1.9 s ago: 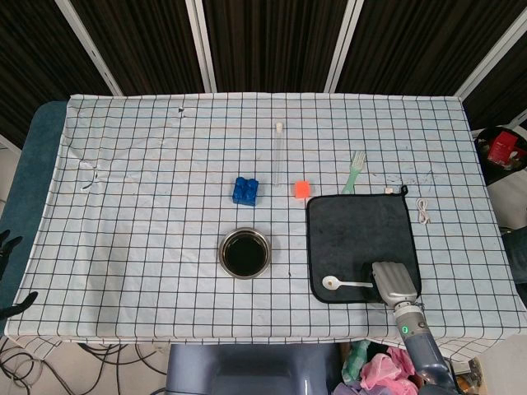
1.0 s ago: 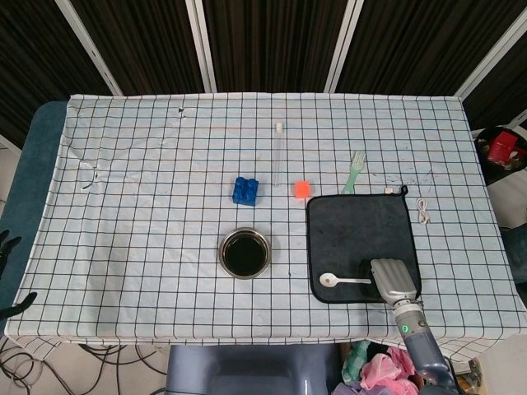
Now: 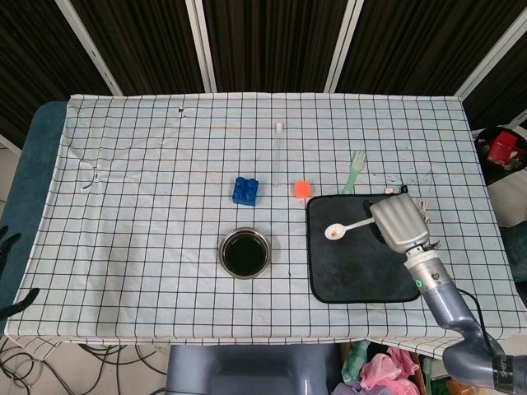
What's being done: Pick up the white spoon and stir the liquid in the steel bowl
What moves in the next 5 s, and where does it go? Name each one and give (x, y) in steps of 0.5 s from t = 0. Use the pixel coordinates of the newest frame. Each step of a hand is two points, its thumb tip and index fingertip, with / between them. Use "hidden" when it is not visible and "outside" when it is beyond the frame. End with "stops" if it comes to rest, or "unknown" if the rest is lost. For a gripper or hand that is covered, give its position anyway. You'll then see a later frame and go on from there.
white spoon: (353, 226) (308, 208) (282, 225) (275, 232) (264, 240) (257, 246) (249, 247) (245, 246) (248, 237) (256, 233) (261, 238)
left robot hand: (37, 290)/(20, 235) (27, 281)/(3, 227) (19, 278)/(0, 234) (17, 277)/(0, 234) stops
right robot hand: (374, 224)/(368, 214) (318, 205)/(315, 194) (289, 222)/(283, 216) (281, 230)/(275, 225) (270, 239)/(263, 235) (262, 244)/(256, 241) (254, 245)/(247, 242) (251, 243)/(244, 240) (254, 234)/(247, 231) (261, 231)/(255, 227) (266, 236)/(260, 233)

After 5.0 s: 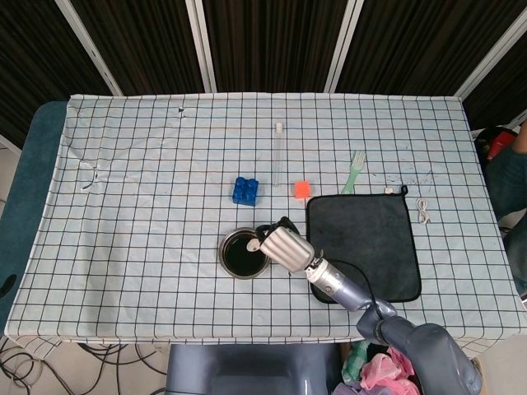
white spoon: (262, 239) (266, 247) (265, 256) (252, 260) (244, 254) (245, 244) (253, 236) (263, 244) (261, 256) (249, 259) (242, 251)
right robot hand: (267, 236)/(260, 233) (272, 243)/(265, 240) (270, 254)/(263, 251) (259, 257)/(251, 255) (250, 250)/(242, 248) (251, 241)/(244, 239) (259, 233)/(253, 231) (270, 242)/(263, 239) (268, 253)/(261, 252) (255, 257)/(248, 257) (249, 249)/(242, 248)

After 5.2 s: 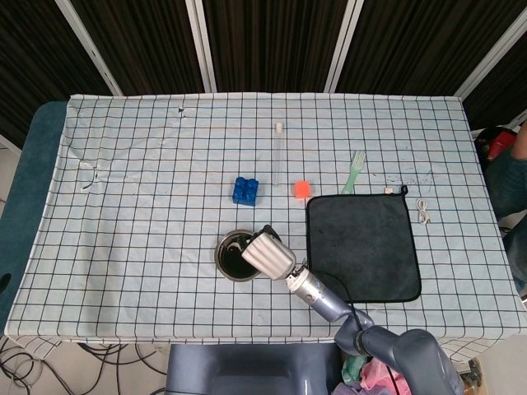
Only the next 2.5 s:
white spoon: (241, 246) (251, 240) (255, 248) (252, 253) stops
left robot hand: (9, 274)/(0, 234) (10, 274)/(0, 234) (11, 274)/(0, 234) (12, 274)/(0, 234) (15, 275)/(0, 233) (21, 277)/(0, 232)
right robot hand: (249, 244)/(242, 241) (259, 238)/(252, 236) (263, 245)/(256, 243) (261, 248)/(251, 243) (294, 239)/(281, 220) (355, 223)/(343, 181)

